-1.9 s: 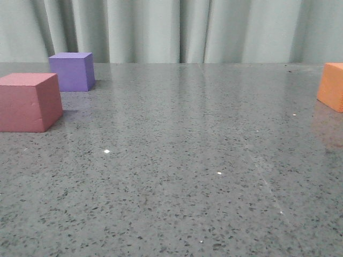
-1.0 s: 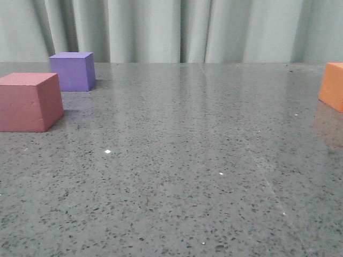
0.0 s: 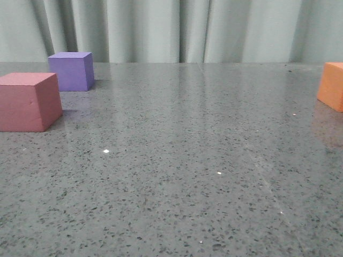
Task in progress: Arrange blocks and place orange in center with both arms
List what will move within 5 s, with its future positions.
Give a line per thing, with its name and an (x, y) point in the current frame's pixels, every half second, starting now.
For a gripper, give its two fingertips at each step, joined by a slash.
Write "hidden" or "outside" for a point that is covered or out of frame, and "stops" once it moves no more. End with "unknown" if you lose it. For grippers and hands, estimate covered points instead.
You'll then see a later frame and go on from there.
orange foam block: (337, 87) (337, 87) (337, 87) (337, 87) (312, 62) (236, 60) (182, 68) (180, 78) (179, 81) stops
robot's right gripper: outside outside (332, 53)/outside (329, 85)/outside (310, 70)/(342, 73) (201, 43)/(231, 46) (166, 73)/(196, 74) (166, 74)/(196, 76) (163, 75)/(201, 76) outside outside

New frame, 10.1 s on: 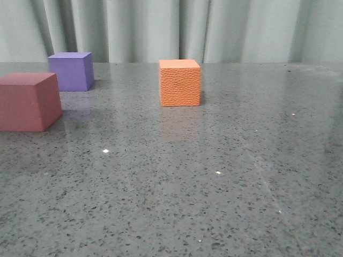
orange foam block: (179, 82) (179, 82) (179, 82) (179, 82) (179, 82) (146, 52) (112, 21) (72, 9) (34, 26) (40, 46) (46, 67)
robot's left gripper: outside outside (148, 21)/(193, 13) (156, 42)/(200, 36) (155, 67)/(198, 64) (164, 76)/(190, 74) (127, 17)/(154, 17) outside (23, 14)/(52, 12) (37, 50)/(64, 48) (45, 77)/(70, 76)

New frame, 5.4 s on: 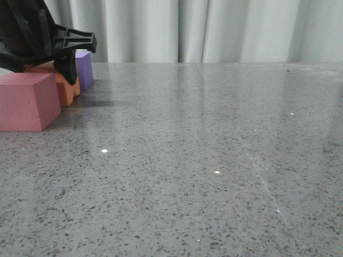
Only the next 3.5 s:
robot's left gripper: (45, 77)/(70, 76) (35, 78)/(75, 78) (21, 29)/(68, 27) outside outside outside outside outside

